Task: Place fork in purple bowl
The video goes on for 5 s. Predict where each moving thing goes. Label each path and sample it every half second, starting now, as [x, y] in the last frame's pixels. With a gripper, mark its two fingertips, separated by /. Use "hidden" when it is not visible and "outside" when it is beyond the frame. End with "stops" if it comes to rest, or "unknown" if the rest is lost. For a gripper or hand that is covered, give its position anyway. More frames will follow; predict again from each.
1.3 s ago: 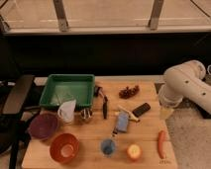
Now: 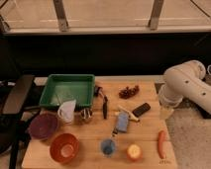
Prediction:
robot's right gripper: [162, 120]/[157, 101] [162, 120]/[157, 101] [162, 120]/[157, 101] [156, 120]/[147, 101] [137, 126]/[123, 109] [129, 139]/[110, 124] [128, 138]/[109, 124] [124, 135]/[107, 121] [121, 136]/[105, 123] [119, 140]/[103, 127] [115, 140]/[107, 134]

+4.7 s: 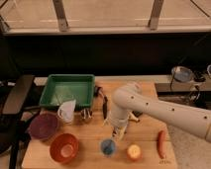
metal fork: [111, 141] [111, 141] [111, 141] [104, 126] [96, 111] [88, 97] [66, 94] [50, 101] [45, 109] [43, 114] [44, 116]
robot's right gripper: [119, 141]/[103, 129] [113, 138]/[110, 136] [113, 137]/[112, 136] [117, 125]/[116, 124] [112, 101]/[110, 101] [91, 93]/[90, 92] [69, 91]/[68, 90] [53, 96]/[51, 96] [48, 105]/[46, 105] [48, 110]/[39, 109] [54, 113]/[34, 110]

